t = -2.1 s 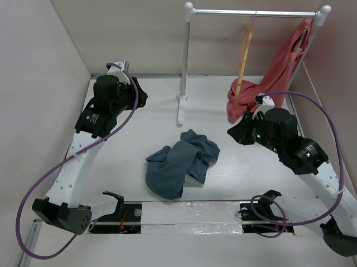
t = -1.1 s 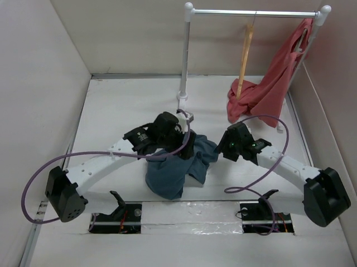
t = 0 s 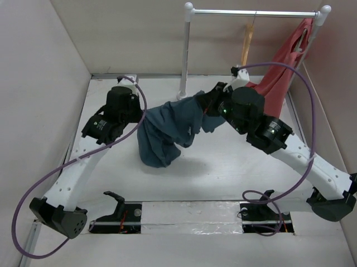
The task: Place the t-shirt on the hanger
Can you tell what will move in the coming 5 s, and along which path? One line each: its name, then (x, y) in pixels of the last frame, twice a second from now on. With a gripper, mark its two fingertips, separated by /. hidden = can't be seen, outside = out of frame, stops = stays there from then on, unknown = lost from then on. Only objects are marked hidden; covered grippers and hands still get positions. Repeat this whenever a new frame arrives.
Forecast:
dark teal t-shirt: (174, 126) (168, 124) (163, 142) (160, 142) (156, 142) stops
robot's left gripper: (140, 111)/(142, 111) (125, 99)/(127, 99) (143, 137)/(151, 136) (177, 129)/(182, 130) (193, 131)/(198, 133) (194, 128)/(198, 131) (199, 126)/(202, 128) (198, 125)/(202, 127) (198, 124)/(201, 126) stops
robot's right gripper: (197, 96)/(197, 96) (197, 70)/(197, 70) (183, 97)/(196, 99) (205, 129)/(205, 129) (221, 137)/(221, 137) (224, 141)/(224, 141) stops

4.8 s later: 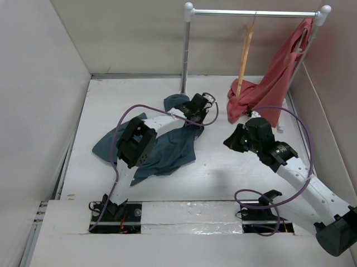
dark teal t-shirt: (156, 142) (156, 142) (156, 142) (156, 142) (156, 142) (159, 142) (165, 142) stops
robot's left gripper: (196, 123)/(199, 125) (196, 125)/(199, 127) (195, 124)/(197, 125) (188, 115)/(189, 115) (182, 114)/(184, 115) (181, 113)/(182, 114) (195, 113)/(197, 113) (203, 117)/(205, 117) (204, 120)/(206, 121) (208, 124)/(209, 124) (207, 125)/(208, 125)
robot's right gripper: (223, 142)/(223, 142) (223, 142)/(223, 142) (213, 145)/(217, 147) (192, 148)/(196, 150) (183, 132)/(188, 134) (192, 135)/(192, 135) (216, 141)/(216, 141) (223, 113)/(224, 113) (255, 43)/(264, 47) (242, 47)/(256, 50) (249, 51)/(250, 51)

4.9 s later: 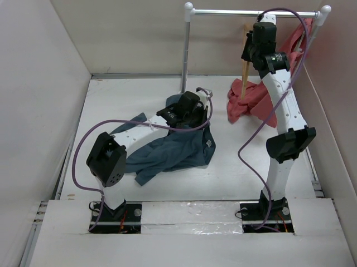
dark teal t-shirt: (168, 142) (168, 142) (168, 142) (167, 141) (166, 140) (166, 140) (167, 140) (167, 137) (168, 133) (169, 124) (173, 115)
wooden hanger: (247, 60) (250, 57) (257, 61) (253, 109) (248, 151) (240, 156) (231, 146) (219, 132) (207, 119) (201, 106) (200, 96)
robot's left gripper: (207, 124)/(208, 125) (206, 125)/(208, 125) (204, 123)/(205, 123) (203, 119)/(205, 119) (204, 113)/(206, 114) (206, 115)/(208, 116) (208, 117)/(209, 118) (212, 111)/(213, 112) (215, 102)/(216, 102) (210, 95)/(212, 96) (195, 82)/(206, 84)
robot's right gripper: (247, 51)/(250, 52) (251, 46)/(253, 47) (256, 55)/(258, 55) (249, 116)/(250, 116) (250, 147)/(251, 147) (241, 153)/(242, 153) (234, 141)/(235, 141) (220, 130)/(222, 131) (208, 115)/(209, 116) (195, 103)/(197, 103) (207, 88)/(209, 88)

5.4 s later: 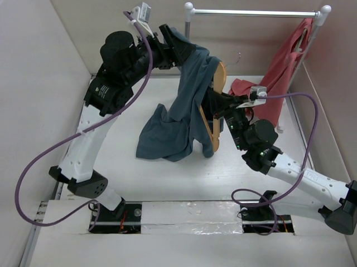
dark teal t-shirt: (182, 109) (181, 108) (178, 106) (176, 106) (175, 110) (175, 108) (175, 107) (175, 106) (174, 103) (174, 100) (171, 100)
wooden hanger: (206, 91) (206, 88) (199, 81) (194, 80) (192, 88) (190, 86) (187, 84) (187, 83) (185, 77) (183, 68) (179, 69)
robot's left gripper: (180, 48)/(196, 46) (192, 57)/(211, 48) (199, 56)/(213, 45) (200, 54)/(203, 50) (198, 69)/(200, 65) (195, 68)/(198, 65) (194, 67)/(196, 64) (193, 67)/(195, 63) (191, 62)/(193, 58) (187, 46)/(188, 41) (180, 33)/(180, 29)
robot's right gripper: (209, 89)/(210, 88) (210, 86)/(211, 86) (202, 84)/(203, 84) (191, 90)/(193, 90) (192, 95)/(204, 92) (217, 113)/(217, 113) (205, 119)/(212, 117) (195, 123)/(201, 120) (196, 116)/(196, 116) (197, 131)/(197, 131) (192, 144)/(192, 144)

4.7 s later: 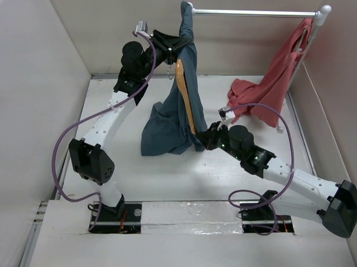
dark teal t-shirt: (175, 101) (169, 98) (169, 112) (168, 120) (168, 132) (171, 140) (172, 143) (173, 141) (175, 138) (178, 137) (179, 137)
wooden hanger: (184, 68) (175, 70) (178, 93) (174, 107) (175, 123) (178, 133) (180, 135) (182, 132) (190, 129) (195, 127) (198, 126)
robot's left gripper: (189, 41)/(189, 36) (168, 28)/(168, 23) (168, 61)/(169, 58) (166, 82)/(167, 79) (170, 93)/(171, 90) (172, 110)/(173, 106) (172, 109)/(172, 105) (173, 104)/(173, 100) (174, 97)/(176, 92) (168, 95)/(171, 89) (167, 92)/(168, 91)
robot's right gripper: (196, 137)/(196, 137) (190, 148)/(190, 148) (196, 154)/(196, 154) (185, 152)/(185, 152) (180, 162)/(183, 160) (183, 154)/(194, 149) (184, 147)/(187, 146) (186, 146)/(189, 145) (193, 144)/(195, 143) (198, 144)/(200, 143) (199, 144)/(202, 143)

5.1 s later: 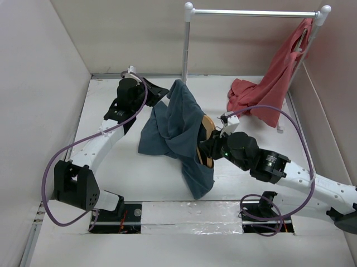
dark teal t-shirt: (180, 137) (182, 136) (184, 136) (184, 136) (184, 135) (185, 134) (188, 134) (192, 133) (202, 116) (218, 92) (231, 89)
wooden hanger: (198, 126) (201, 124) (205, 121) (205, 122) (205, 120) (208, 116) (211, 115) (217, 109) (234, 73) (254, 49) (271, 47)
robot's left gripper: (167, 91)/(168, 90) (164, 84)/(165, 83) (166, 80)/(172, 76) (183, 82)/(188, 82) (186, 81)/(187, 81) (180, 68)/(182, 68) (177, 67)/(178, 66) (176, 67)/(180, 67) (171, 69)/(178, 69) (169, 97)/(176, 98) (169, 110)/(176, 112)
robot's right gripper: (200, 143)/(202, 143) (203, 141)/(206, 141) (207, 140)/(209, 139) (207, 140)/(209, 139) (206, 139)/(208, 139) (208, 138)/(210, 138) (213, 140)/(215, 139) (217, 137)/(219, 137) (232, 91)/(235, 91) (246, 62)/(249, 63) (264, 50)/(267, 52)

